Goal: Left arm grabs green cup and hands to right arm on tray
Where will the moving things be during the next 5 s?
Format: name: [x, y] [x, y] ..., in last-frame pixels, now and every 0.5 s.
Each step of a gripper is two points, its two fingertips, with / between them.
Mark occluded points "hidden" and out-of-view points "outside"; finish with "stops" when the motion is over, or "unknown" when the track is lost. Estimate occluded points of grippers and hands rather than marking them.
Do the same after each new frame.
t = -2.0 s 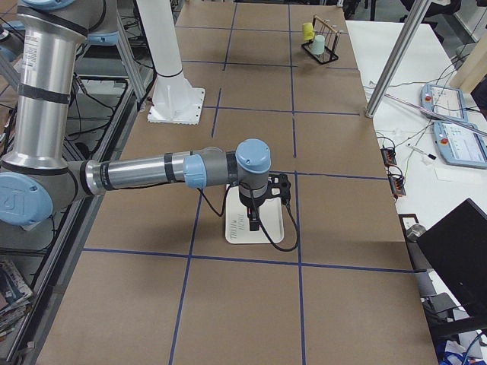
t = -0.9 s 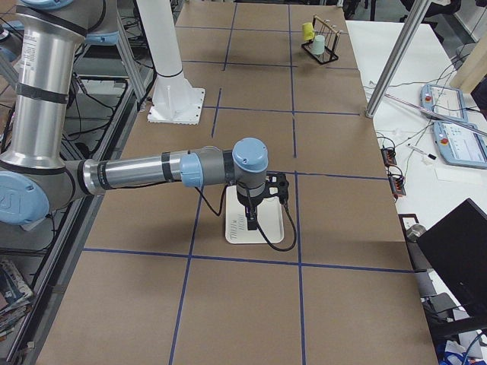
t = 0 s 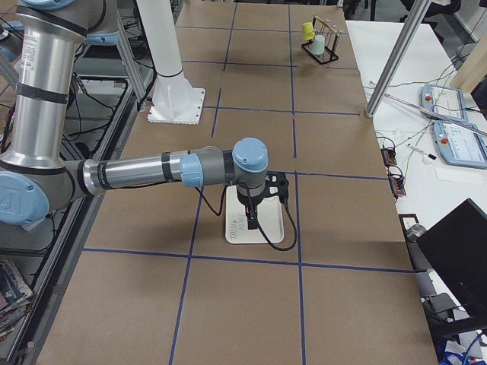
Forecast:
pale green cup: [318, 45] [318, 45] [318, 45] [318, 45] [318, 45] [318, 45] [318, 45] [318, 45] [318, 45] [317, 38] [317, 29]
robot's left gripper: [270, 2]/[268, 7] [285, 10]/[285, 15] [302, 19]/[304, 26] [314, 27]/[317, 37] [317, 32]/[320, 42] [317, 34]/[318, 44] [317, 36]/[318, 46] [317, 38]/[318, 48] [317, 41]/[318, 48] [317, 35]/[318, 42] [314, 24]/[315, 31]

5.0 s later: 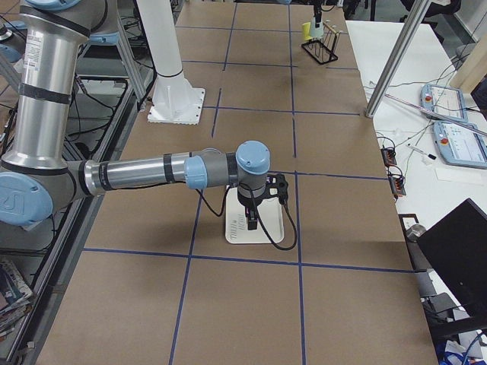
pale green cup: [317, 28] [307, 35] [293, 48] [279, 60] [259, 67] [246, 61] [235, 56] [233, 53] stops
robot's left gripper: [314, 24]/[315, 30] [313, 19]/[314, 25] [296, 37]/[298, 41] [276, 58]/[280, 59] [256, 67]/[260, 62] [239, 64]/[242, 54] [234, 59]/[238, 47] [232, 59]/[235, 47] stops
robot's right gripper: [248, 202]/[251, 226] [248, 200]/[251, 224] [253, 181]/[259, 202] [257, 143]/[260, 165] [252, 99]/[252, 121] [246, 58]/[243, 81] [237, 47]/[233, 68] [234, 39]/[231, 60] [233, 35]/[230, 55] [234, 35]/[230, 54] [232, 43]/[231, 47]

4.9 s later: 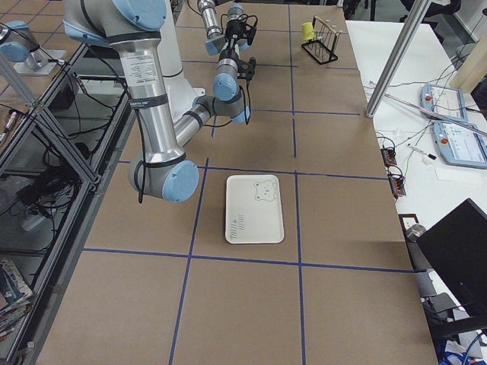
pale green cup: [231, 51] [233, 51] [237, 51] [243, 50] hidden hidden hidden [263, 191] [261, 193] [261, 195] [260, 197]
robot's left gripper: [230, 58]/[233, 46] [231, 59]/[237, 42] [232, 60]/[239, 43] [248, 62]/[254, 47] [276, 58]/[283, 46] [291, 51]/[296, 49] [287, 37]/[290, 43] [278, 22]/[278, 31] [276, 18]/[275, 28] stops
robot's right gripper: [232, 42]/[231, 48] [231, 46]/[231, 47] [232, 47]/[232, 48] [244, 56]/[244, 57] [260, 90]/[260, 91] [278, 129]/[278, 131] [273, 177]/[273, 178] [261, 181]/[261, 182] [259, 185]/[259, 186] [256, 187]/[256, 188] [256, 182]/[257, 192]

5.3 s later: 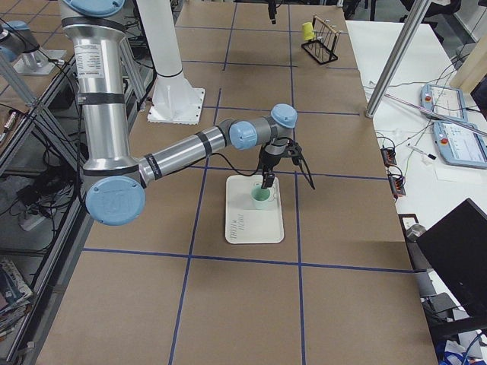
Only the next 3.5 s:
robot's left gripper: [274, 17]/[273, 26] [265, 6]/[262, 13] outside/[260, 1] outside/[257, 0] stops
robot's right gripper: [261, 170]/[264, 188] [268, 179]/[270, 201] [257, 203]/[257, 230] [252, 208]/[251, 235] [247, 212]/[246, 239] [238, 216]/[237, 243] [236, 216]/[236, 242] [239, 212]/[241, 238]

